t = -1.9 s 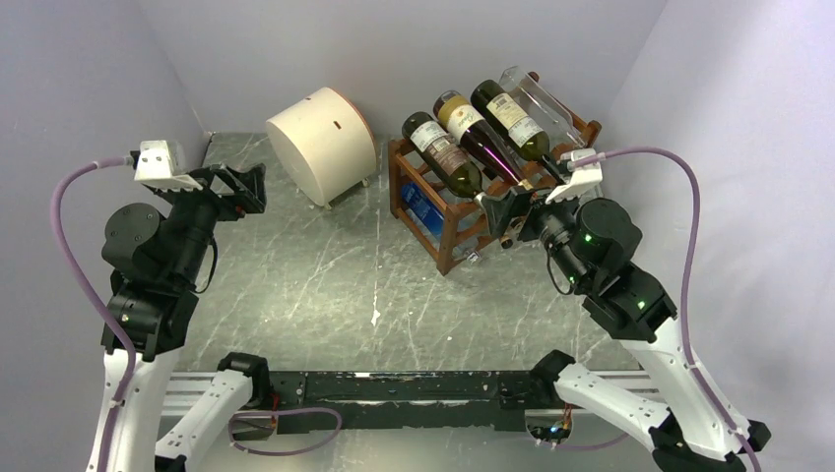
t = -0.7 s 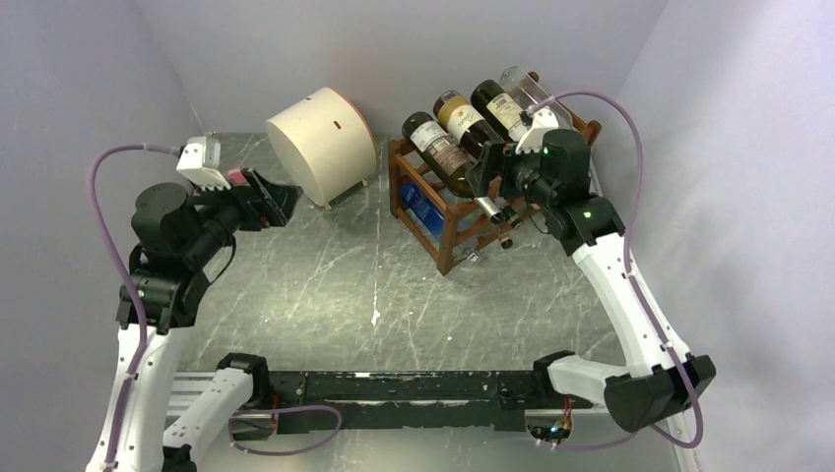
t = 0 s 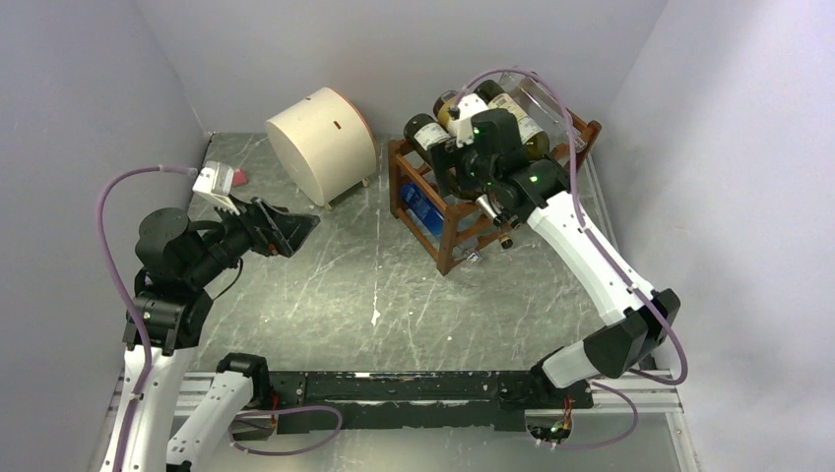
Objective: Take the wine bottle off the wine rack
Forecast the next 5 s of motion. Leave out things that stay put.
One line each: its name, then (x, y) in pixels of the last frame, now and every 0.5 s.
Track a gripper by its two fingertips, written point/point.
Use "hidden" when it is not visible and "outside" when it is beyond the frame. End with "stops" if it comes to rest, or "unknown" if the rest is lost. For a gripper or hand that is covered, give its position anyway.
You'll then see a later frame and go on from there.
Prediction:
green wine bottle with silver neck: (446, 159) (446, 159) (446, 159) (446, 159) (445, 157) (441, 153) (433, 139) (407, 183) (408, 246) (422, 265) (422, 275)
robot's left gripper: (288, 209)/(317, 215) (292, 211)/(320, 218) (294, 211)/(321, 217) (292, 212)/(320, 216) (292, 212)/(321, 216) (292, 211)/(321, 215) (294, 211)/(323, 213) (298, 212)/(327, 217) (311, 207)/(335, 231) (379, 231)/(387, 278) (415, 253)/(411, 294)
robot's right gripper: (438, 177)/(477, 162) (445, 181)/(481, 165) (437, 185)/(471, 166) (438, 181)/(471, 162) (440, 179)/(468, 163) (435, 177)/(463, 161) (428, 164)/(458, 152) (383, 199)/(409, 184) (405, 267)/(430, 252) (413, 282)/(437, 268) (414, 293)/(437, 280)

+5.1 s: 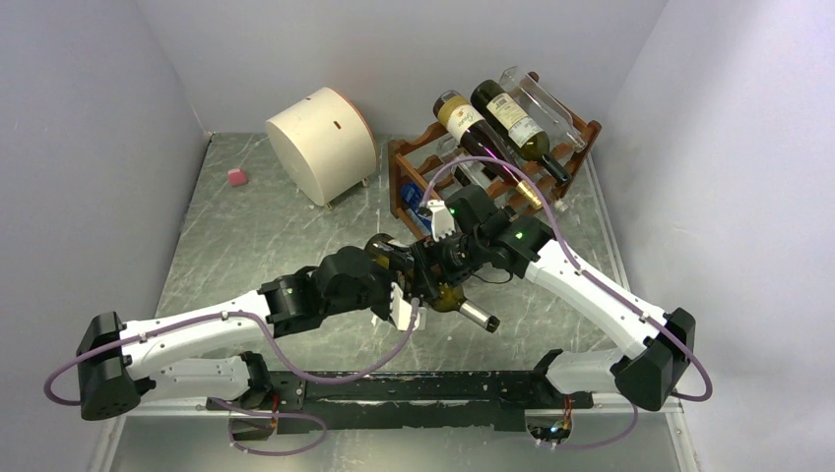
green wine bottle with silver neck: (421, 278) (420, 284) (416, 284) (411, 271) (403, 256) (392, 261) (393, 267) (401, 277) (398, 288) (391, 292) (389, 293)
robot's left gripper: (413, 250)/(410, 290) (409, 252)/(405, 289) (398, 254)/(398, 289) (386, 247)/(394, 282) (373, 246)/(394, 278) (369, 259)/(392, 287) (370, 260)/(393, 288) (373, 255)/(400, 284) (383, 232)/(408, 254) (405, 234)/(421, 252) (413, 238)/(420, 246)
robot's right gripper: (413, 296)/(435, 282) (412, 306)/(431, 291) (410, 298)/(434, 280) (434, 252)/(469, 235) (455, 219)/(492, 215) (429, 216)/(444, 214) (418, 212)/(425, 211) (419, 226)/(429, 222) (409, 232)/(418, 228) (402, 235)/(411, 232) (399, 233)/(408, 229)

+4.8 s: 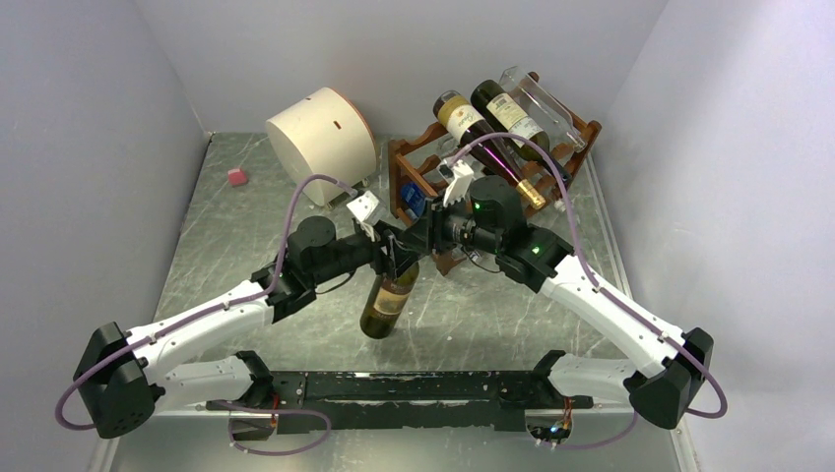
green wine bottle with silver neck: (390, 293) (386, 292) (364, 287) (304, 241) (255, 210) (243, 200) stops
robot's left gripper: (407, 233)/(424, 252) (409, 240)/(415, 248) (371, 233)/(381, 239) (285, 194)/(298, 193) (222, 163)/(235, 159) (226, 162)/(238, 161) (211, 164)/(252, 160) (188, 158)/(232, 148) (239, 131)/(291, 138) (321, 151)/(365, 176) (324, 152)/(367, 176)
robot's right gripper: (401, 235)/(410, 231) (392, 232)/(410, 224) (406, 206)/(438, 193) (427, 202)/(463, 191) (433, 208)/(468, 196) (434, 209)/(469, 198) (434, 209)/(470, 199) (432, 209)/(467, 199) (443, 194)/(486, 185) (487, 163)/(529, 161) (477, 155)/(512, 145)

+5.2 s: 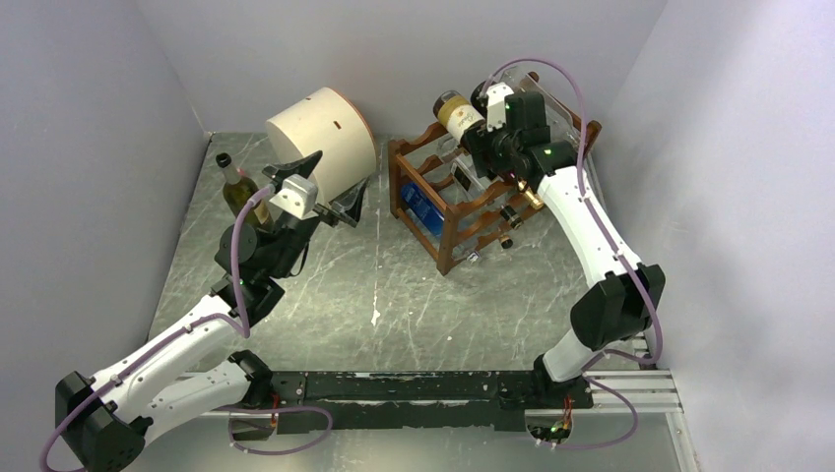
red wine bottle with gold foil: (480, 140) (480, 140) (480, 140) (480, 140) (479, 137) (473, 134) (461, 141) (431, 161) (403, 194) (401, 234) (391, 252)
robot's left gripper: (324, 152)/(368, 177) (329, 153)/(371, 178) (330, 153)/(373, 179) (330, 153)/(373, 178) (332, 154)/(374, 179) (334, 154)/(375, 179) (334, 154)/(376, 179) (347, 158)/(384, 192) (335, 185)/(368, 225) (365, 238)/(379, 281) (398, 240)/(407, 283)
robot's right gripper: (477, 163)/(508, 150) (475, 167)/(502, 153) (477, 166)/(501, 153) (475, 168)/(500, 155) (472, 163)/(497, 153) (462, 159)/(488, 152) (454, 166)/(479, 161) (415, 186)/(439, 180) (397, 214)/(418, 208) (394, 251)/(412, 251) (381, 272)/(400, 271)

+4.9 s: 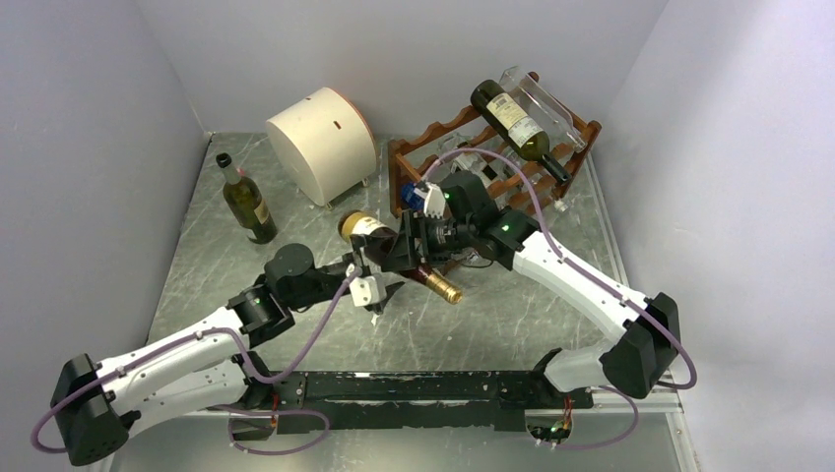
red wine bottle with gold foil: (391, 250) (385, 262) (389, 271) (387, 278) (379, 268) (359, 266) (352, 266) (350, 265) (330, 252) (291, 215) (284, 184)
robot's left gripper: (394, 238)/(404, 281) (404, 246)/(411, 286) (406, 252)/(415, 287) (403, 270)/(409, 289) (388, 250)/(401, 268) (348, 238)/(367, 248) (336, 231)/(373, 248) (346, 220)/(363, 225) (325, 201)/(338, 204) (281, 166)/(293, 167) (266, 140)/(279, 141)
robot's right gripper: (384, 267)/(402, 267) (378, 285)/(398, 282) (383, 288)/(406, 283) (385, 243)/(415, 229) (422, 205)/(461, 194) (414, 223)/(451, 208) (416, 222)/(453, 205) (420, 223)/(457, 205) (426, 221)/(464, 204) stops

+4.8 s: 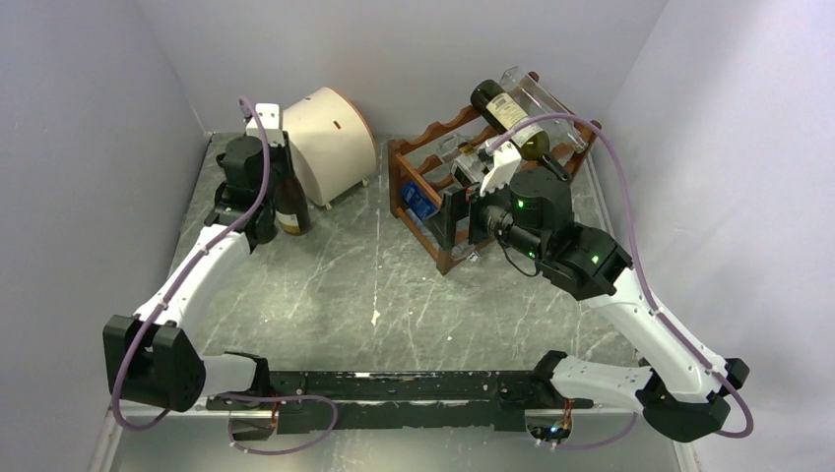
dark wine bottle with black neck: (515, 126) (515, 126) (515, 126) (515, 126) (515, 126) (515, 126) (515, 126) (515, 126) (514, 126) (508, 118) (496, 119)
robot's left gripper: (273, 146)/(286, 146) (263, 143)/(276, 143) (225, 110)/(272, 110) (262, 105)/(307, 117) (328, 126)/(367, 147) (332, 131)/(370, 152) stops
robot's right gripper: (426, 219)/(464, 203) (427, 218)/(465, 202) (421, 218)/(459, 202) (431, 218)/(472, 205) (456, 178)/(502, 166) (494, 142)/(532, 124) (502, 135)/(530, 109) (509, 140)/(535, 114) (512, 140)/(534, 118) (501, 135)/(525, 113) (485, 129)/(515, 110)

